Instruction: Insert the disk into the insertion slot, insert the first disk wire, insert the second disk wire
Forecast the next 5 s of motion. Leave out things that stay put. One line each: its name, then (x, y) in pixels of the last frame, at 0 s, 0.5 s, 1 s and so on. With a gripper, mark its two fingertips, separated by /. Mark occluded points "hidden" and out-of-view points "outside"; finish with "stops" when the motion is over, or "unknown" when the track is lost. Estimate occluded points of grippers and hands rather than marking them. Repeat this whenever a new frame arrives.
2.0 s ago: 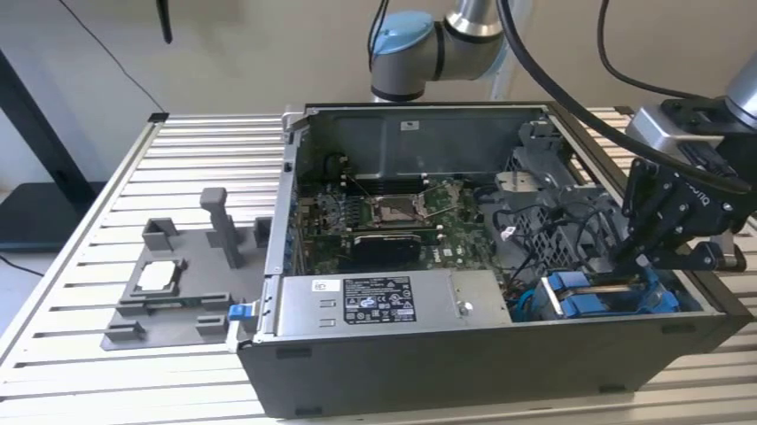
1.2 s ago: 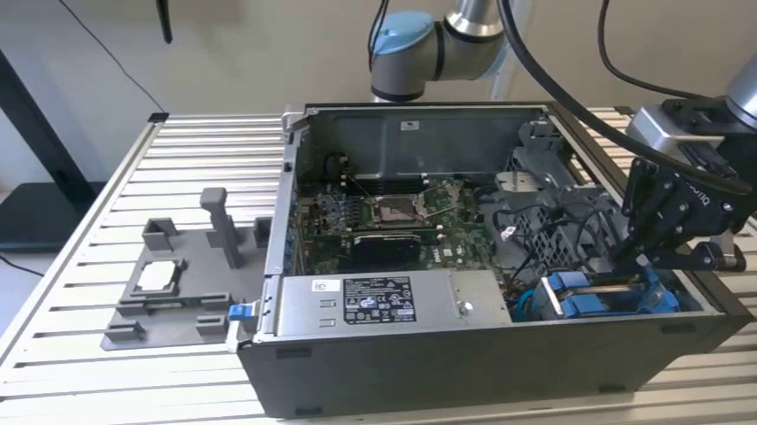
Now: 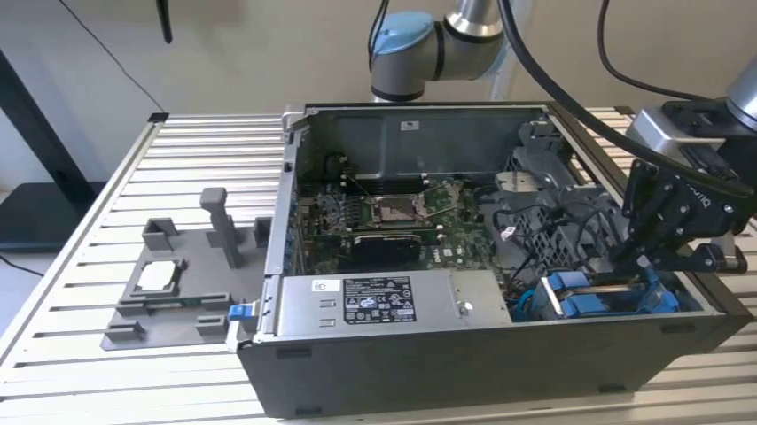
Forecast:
gripper: (619, 260)/(624, 268) (618, 262)/(622, 270) (617, 265)/(620, 272) (616, 265)/(620, 272) (614, 259)/(624, 277) (621, 249)/(632, 267) (626, 242)/(637, 260) (628, 237)/(639, 256) (623, 236)/(634, 254) (613, 232)/(624, 251) (602, 225)/(612, 242)

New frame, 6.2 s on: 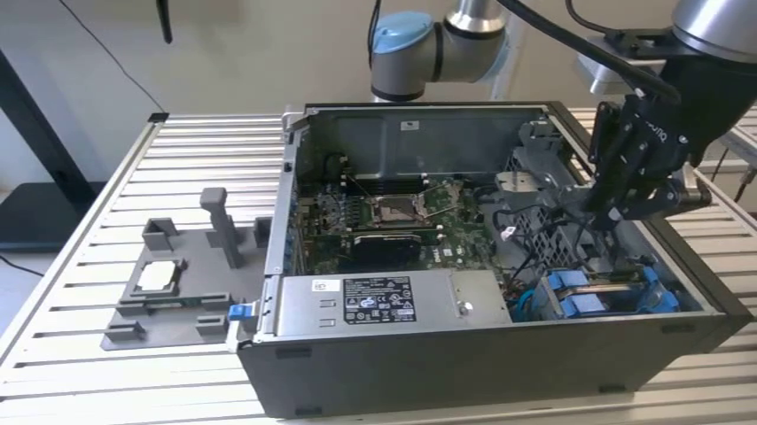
gripper: (592, 208)/(602, 225) (586, 206)/(595, 224) (579, 204)/(588, 221) (571, 202)/(580, 219) (565, 200)/(574, 217) (557, 199)/(566, 216) (550, 200)/(559, 216) (549, 200)/(558, 216) (550, 202)/(559, 218) (557, 210)/(560, 215) (559, 211)/(562, 216)

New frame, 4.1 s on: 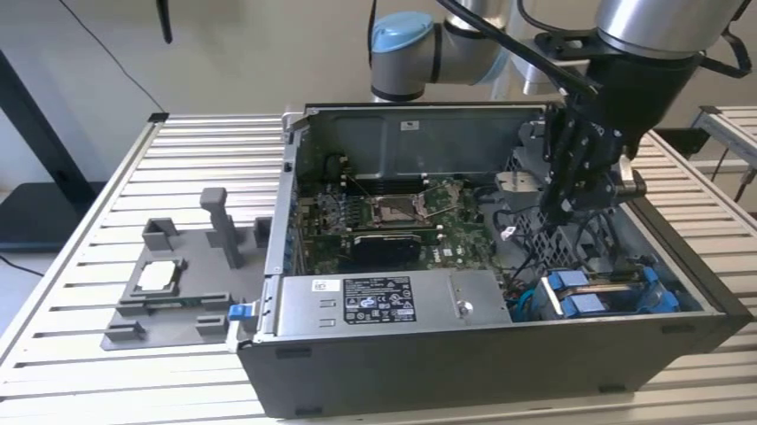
gripper: (551, 203)/(560, 219) (558, 210)/(561, 215) (559, 211)/(562, 216) (561, 212)/(563, 216) (565, 213)/(567, 217) (565, 212)/(568, 217) (561, 207)/(570, 222) stops

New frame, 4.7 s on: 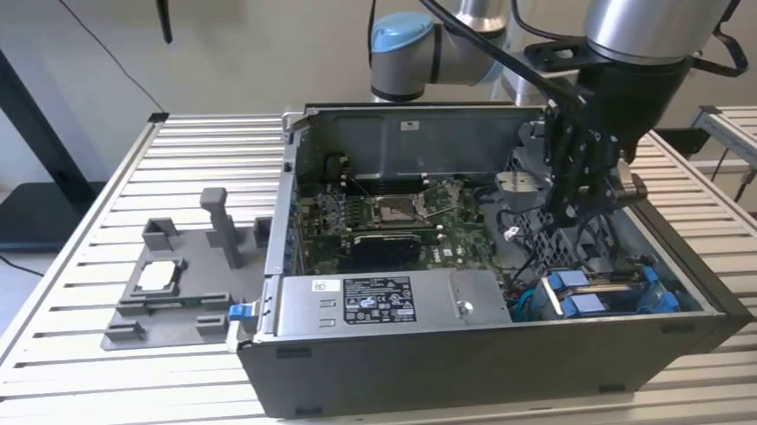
gripper: (556, 208)/(565, 222) (558, 208)/(567, 222) (556, 208)/(564, 222) (552, 208)/(560, 222) (550, 208)/(559, 222) (550, 208)/(558, 222) (551, 210)/(557, 221) (552, 211)/(557, 219) (554, 214)/(556, 218) (555, 219)/(558, 224) (561, 224)/(563, 229)

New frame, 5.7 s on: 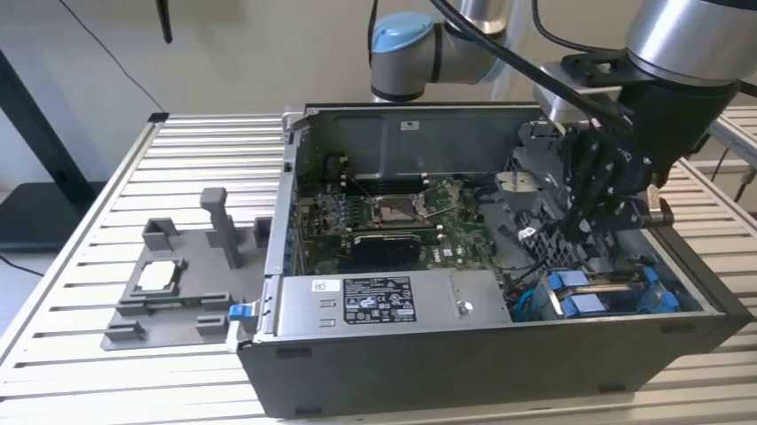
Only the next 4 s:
black disk cable with white tag: (543, 233) (550, 235) (555, 236) (559, 237) stops
gripper: (574, 232)/(576, 236) (582, 239)/(585, 243) (592, 244)/(595, 249) (601, 249)/(604, 254) (602, 248)/(605, 253) (601, 251)/(604, 256) (601, 255)/(603, 260) stops

